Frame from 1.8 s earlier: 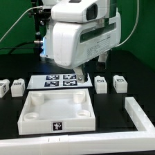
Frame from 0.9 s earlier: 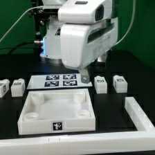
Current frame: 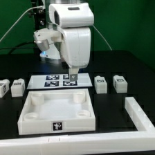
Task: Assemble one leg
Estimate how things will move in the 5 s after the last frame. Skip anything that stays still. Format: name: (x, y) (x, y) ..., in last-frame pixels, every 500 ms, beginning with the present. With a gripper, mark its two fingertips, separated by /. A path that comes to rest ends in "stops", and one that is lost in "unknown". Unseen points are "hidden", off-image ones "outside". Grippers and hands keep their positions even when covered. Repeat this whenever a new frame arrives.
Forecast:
white square tabletop: (57, 110) (57, 110) (57, 110) (60, 113) (62, 114) (64, 114) (80, 115) (97, 117) (100, 119) stops
gripper: (72, 79)/(66, 69) (56, 87)/(53, 76) (58, 102)/(56, 89) (58, 101)/(56, 93) (57, 97)/(57, 96) (57, 97)/(57, 96) (74, 97)/(73, 96) (90, 100)/(89, 99) (92, 101)/(91, 100) (93, 107)/(90, 95) (93, 108)/(90, 94)

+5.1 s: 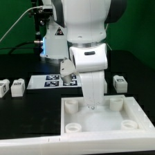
white table leg with tags: (120, 84) (120, 84) (120, 84) (120, 84) (120, 84) (120, 84) (120, 84) (120, 84) (120, 84) (124, 83) (124, 83)
gripper: (93, 108)/(89, 94) (93, 91)/(92, 80) (105, 81)/(116, 72) (106, 79)/(126, 73) (122, 78)/(144, 73) (116, 77)/(138, 73) (118, 78)/(139, 75) (117, 79)/(138, 76) (114, 83)/(135, 80) (116, 83)/(133, 81) (120, 82)/(129, 81)

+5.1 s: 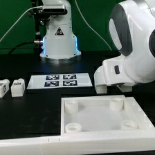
white table leg with tags: (124, 83) (125, 82) (122, 68) (119, 55) (120, 53) (125, 52) (129, 63) (131, 85) (131, 97) (130, 100) (131, 101)
gripper: (120, 82)/(129, 81) (120, 81)/(129, 80) (119, 57)/(129, 55) (113, 52)/(124, 50) (110, 53)/(121, 51) (120, 48)/(132, 46) (120, 60)/(133, 57) (123, 86)/(136, 83) (122, 93)/(135, 90) (122, 97)/(136, 94) (122, 97)/(135, 94)

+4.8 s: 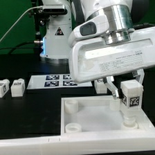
white table leg with tags: (131, 101) (131, 102) (130, 106) (130, 107) (130, 107) (130, 107) (130, 107) (131, 107) (130, 107) stops
gripper: (122, 97)/(135, 94) (122, 98)/(136, 95) (122, 101)/(135, 98) (121, 103)/(134, 101) (114, 105)/(141, 99) (113, 105)/(142, 99) (116, 98)/(145, 91) (121, 98)/(150, 88) (119, 105)/(148, 94) (118, 108)/(147, 97) (123, 106)/(137, 101)

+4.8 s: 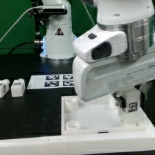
white table leg with tags: (129, 107) (128, 108) (128, 109) (127, 110) (130, 110) (131, 109) (131, 110) (130, 110) (129, 110) (131, 110) (132, 110)
gripper: (124, 106)/(138, 101) (123, 108)/(137, 104) (119, 107)/(134, 107) (121, 105)/(132, 109) (126, 103)/(134, 110) (121, 100)/(149, 106) (119, 105)/(153, 102) (125, 106)/(145, 103) (124, 105)/(138, 107) (130, 103)/(137, 109) (121, 103)/(146, 109)

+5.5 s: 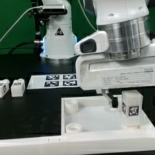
white table leg with tags: (132, 110) (132, 111) (131, 111) (130, 111) (131, 111) (131, 111) (131, 111) (130, 111) (129, 112) (129, 112) (131, 112)
gripper: (118, 106)/(152, 105) (118, 109)/(151, 103) (124, 107)/(140, 106) (122, 106)/(133, 110) (125, 104)/(129, 110) (118, 104)/(143, 110) (114, 108)/(148, 106) (120, 108)/(139, 106) (121, 107)/(136, 108) (123, 105)/(130, 110) (124, 103)/(130, 111)

